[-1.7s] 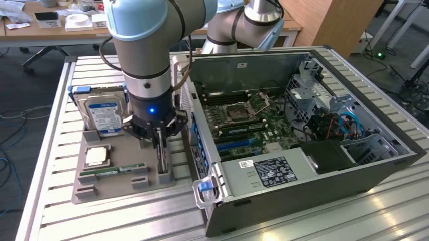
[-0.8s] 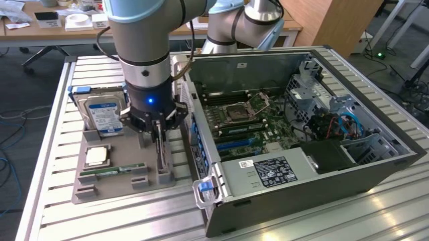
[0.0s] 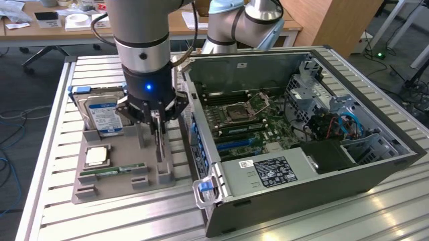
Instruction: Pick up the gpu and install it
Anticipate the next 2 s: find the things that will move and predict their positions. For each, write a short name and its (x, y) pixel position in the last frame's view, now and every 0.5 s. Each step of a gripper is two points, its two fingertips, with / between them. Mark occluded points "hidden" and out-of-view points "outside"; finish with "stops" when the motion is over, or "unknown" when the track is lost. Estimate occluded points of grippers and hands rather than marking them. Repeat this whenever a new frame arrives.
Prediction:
graphics card: (159, 136) (158, 132) (158, 128) (157, 124) (157, 120)
gripper: (163, 132)/(155, 133) (162, 127)/(154, 127) (162, 122)/(154, 123) (162, 120)/(153, 120) (161, 117)/(153, 118)

